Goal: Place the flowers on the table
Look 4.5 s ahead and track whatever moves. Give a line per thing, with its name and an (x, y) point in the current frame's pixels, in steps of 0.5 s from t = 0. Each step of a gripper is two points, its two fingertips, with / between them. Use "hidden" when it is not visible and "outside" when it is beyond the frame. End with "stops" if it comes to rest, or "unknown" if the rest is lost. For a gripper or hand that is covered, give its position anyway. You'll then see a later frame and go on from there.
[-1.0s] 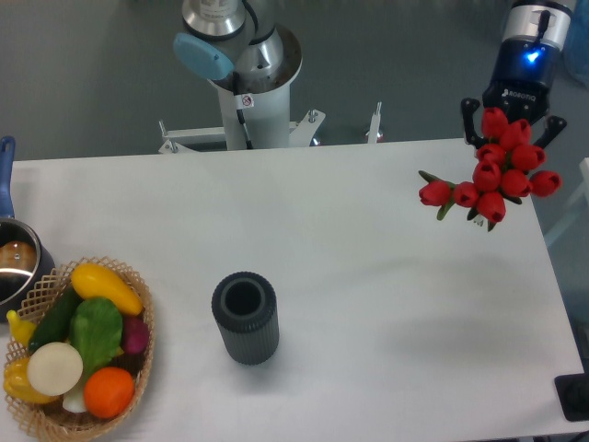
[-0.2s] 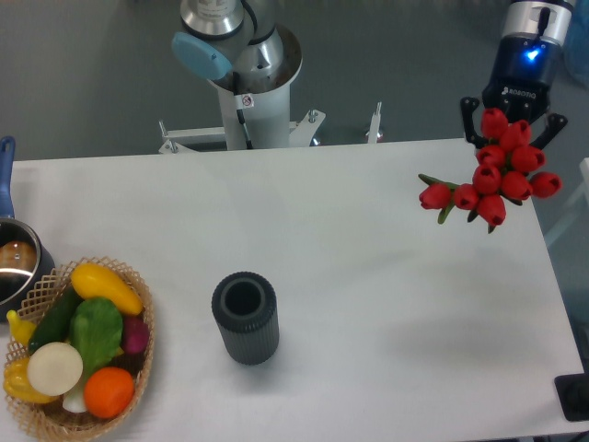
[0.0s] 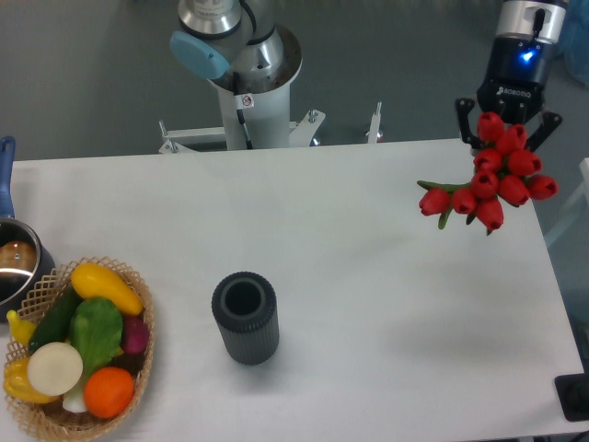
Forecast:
red tulip bouquet: (489, 178) (480, 181) (462, 196) (434, 230) (415, 254) (405, 272) (399, 286) (394, 290) stops
gripper: (499, 182)/(476, 177) (488, 177)/(466, 175) (468, 189)/(448, 188) (439, 220)/(421, 219) (421, 246)/(403, 244) (412, 264)/(396, 261) (407, 286)/(390, 282) (408, 289)/(382, 283) (454, 273)/(405, 266) (516, 241)/(457, 241)

